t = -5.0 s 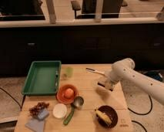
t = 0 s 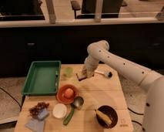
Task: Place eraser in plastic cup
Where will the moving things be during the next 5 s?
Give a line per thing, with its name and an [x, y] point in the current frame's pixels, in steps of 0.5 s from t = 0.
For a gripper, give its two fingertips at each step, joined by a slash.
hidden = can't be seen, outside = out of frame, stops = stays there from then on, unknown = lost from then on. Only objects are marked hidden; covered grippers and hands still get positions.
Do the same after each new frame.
whiteboard eraser: [85, 77] [84, 76] [84, 76] [84, 76] [83, 75] [83, 75] [82, 75] [82, 74] [82, 74] stops
robot's right gripper: [85, 76]/[85, 75] [84, 76]/[83, 75] [83, 76]/[83, 75] [83, 75]/[82, 75] [82, 75]/[82, 74] [82, 75]/[82, 74] [82, 74]/[82, 73] [83, 74]/[82, 73] [83, 73]/[82, 73] stops

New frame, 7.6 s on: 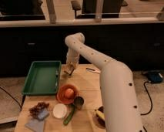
whiteboard eraser: [69, 71] [68, 71] [67, 71] [67, 71] [67, 70] [68, 69] [71, 65] hidden hidden hidden hidden
green plastic cup: [69, 72] [69, 72] [69, 72] [69, 72] [69, 72] [69, 72] [71, 70] [74, 70] stops
robot's right gripper: [71, 70]/[70, 69] [70, 70]/[69, 70] [69, 70]/[68, 69] [70, 71]/[66, 69] [74, 72]/[62, 66] [75, 72]/[62, 65] stops

